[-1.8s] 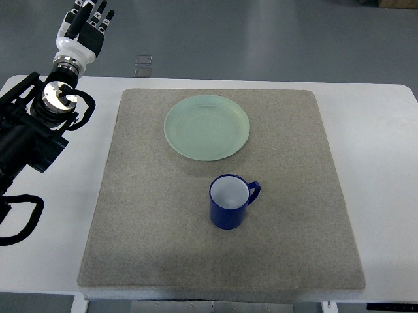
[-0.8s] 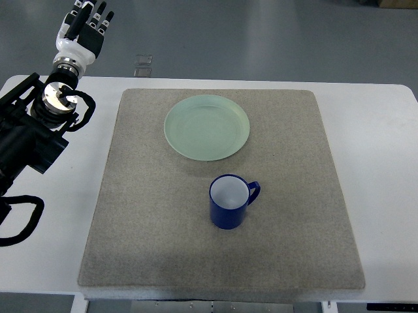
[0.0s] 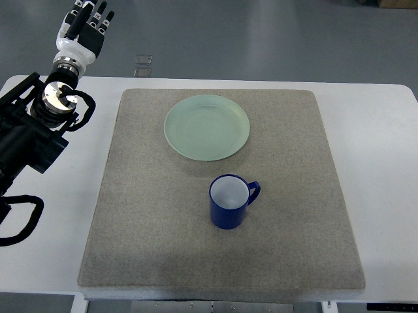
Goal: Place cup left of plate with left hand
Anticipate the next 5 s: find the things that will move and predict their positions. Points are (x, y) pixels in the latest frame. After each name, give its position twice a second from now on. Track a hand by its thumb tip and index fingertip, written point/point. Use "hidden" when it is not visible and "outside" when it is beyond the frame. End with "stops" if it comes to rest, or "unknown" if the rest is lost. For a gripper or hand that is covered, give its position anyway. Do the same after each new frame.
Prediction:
black and white robot hand: (89, 5)/(82, 0) (90, 0)/(81, 0) (135, 0)/(122, 0) (146, 56)/(146, 41) (157, 113)/(170, 82) (166, 161)/(190, 118) (172, 182)/(200, 138) (173, 196)/(202, 152) (188, 207)/(219, 162) (202, 214)/(232, 168) (208, 215)/(236, 168)

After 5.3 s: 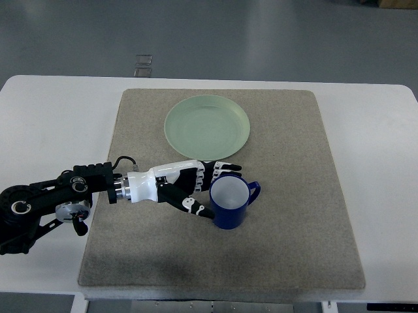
blue mug with white interior: (231, 201) (231, 201) (232, 196) (234, 191) (233, 175) (212, 118) (161, 79) (137, 92) (130, 106) (130, 115) (132, 118)
black and white robot hand: (214, 216)/(241, 168) (220, 216)/(246, 169) (226, 210)/(246, 167) (231, 202)/(245, 163) (233, 185)/(241, 149) (216, 127)/(214, 90) (169, 84)/(158, 52) (146, 97)/(131, 67) (139, 110)/(123, 82) (139, 119)/(122, 93) (144, 124)/(136, 91)

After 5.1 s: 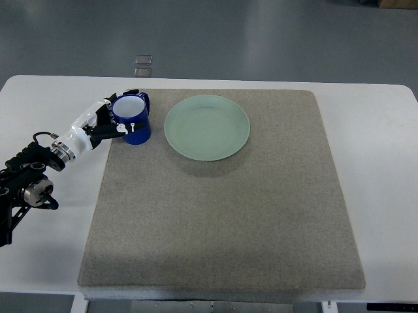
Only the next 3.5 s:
black and white robot hand: (144, 125)/(138, 91) (141, 113)/(133, 74) (138, 101)/(127, 57) (129, 54)/(110, 29) (120, 0)/(91, 0) (106, 0)/(88, 0) (116, 0)/(95, 0) (116, 1)/(95, 0)

